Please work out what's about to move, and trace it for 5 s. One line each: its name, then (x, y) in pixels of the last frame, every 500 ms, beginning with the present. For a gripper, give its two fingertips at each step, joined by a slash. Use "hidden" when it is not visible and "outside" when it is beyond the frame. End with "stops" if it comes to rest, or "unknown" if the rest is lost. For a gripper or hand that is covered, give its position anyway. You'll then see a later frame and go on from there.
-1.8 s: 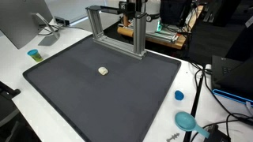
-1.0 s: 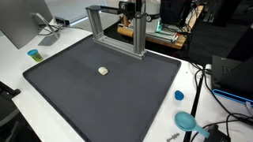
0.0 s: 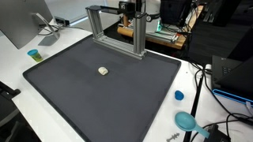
gripper: outside outside outside outside outside outside/(129, 4) (117, 0)/(130, 4) (118, 1)/(130, 5) (120, 2)/(132, 5) (121, 3)/(131, 6) (121, 4)/(129, 6)

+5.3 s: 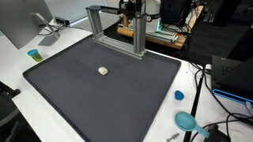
gripper: (121, 4)/(129, 6) (121, 4)/(129, 6) (121, 4)/(129, 6) (120, 4)/(130, 6) (119, 2)/(132, 5) outside/(131, 3) outside/(130, 3) outside/(131, 2) outside/(131, 2) (119, 2)/(132, 5) (121, 5)/(128, 7)

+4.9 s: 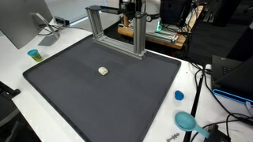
wooden roller with black grip block: (126, 19) (126, 19) (125, 18) (125, 18) (125, 18) (125, 18) (123, 17) (116, 15) (108, 13) (109, 20) (102, 33)
gripper: (121, 5)/(130, 7) (121, 5)/(128, 7) (122, 5)/(130, 7) (122, 5)/(130, 7) (121, 5)/(130, 7) (122, 5)/(129, 6) (121, 4)/(128, 6) outside outside (106, 1)/(114, 3) (96, 17)/(104, 20)

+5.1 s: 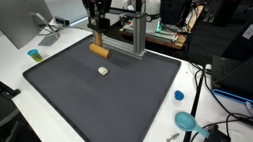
wooden roller with black grip block: (99, 37) (100, 40) (101, 51) (99, 54) (99, 57) (97, 59) (99, 58) (100, 58) (101, 58) (106, 56) (112, 53)
gripper: (93, 20)/(100, 24) (94, 25)/(101, 28) (94, 37)/(100, 40) (94, 41)/(98, 44) (94, 44)/(98, 48) (92, 46)/(96, 50) (94, 45)/(98, 49) (94, 46)/(98, 50) (96, 46)/(100, 50) (101, 45)/(106, 49) (105, 42)/(111, 45)

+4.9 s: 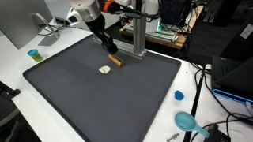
wooden roller with black grip block: (113, 54) (107, 51) (103, 54) (103, 56) (98, 59) (95, 61) (91, 61) (94, 58) (96, 59) (99, 58) (105, 55)
gripper: (105, 44)/(110, 47) (102, 37)/(108, 40) (97, 41)/(102, 45) (97, 45)/(102, 49) (91, 48)/(96, 51) (88, 50)/(93, 54) (84, 49)/(89, 53) (87, 44)/(93, 47) (89, 47)/(93, 51) (92, 46)/(96, 49) (99, 45)/(103, 49)

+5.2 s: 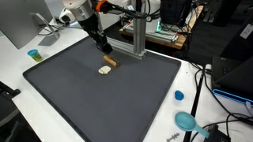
wooden roller with black grip block: (108, 54) (112, 36) (110, 35) (107, 39) (99, 40) (91, 42) (94, 45) (104, 55) (105, 57) (107, 59) (108, 61)
gripper: (100, 44)/(105, 47) (105, 23)/(114, 25) (102, 20)/(113, 22) (100, 25)/(111, 27) (90, 23)/(102, 23) (84, 32)/(93, 29) (86, 35)/(95, 32) (100, 47)/(107, 43) (103, 50)/(110, 46) (105, 53)/(111, 49) (105, 54)/(112, 50)

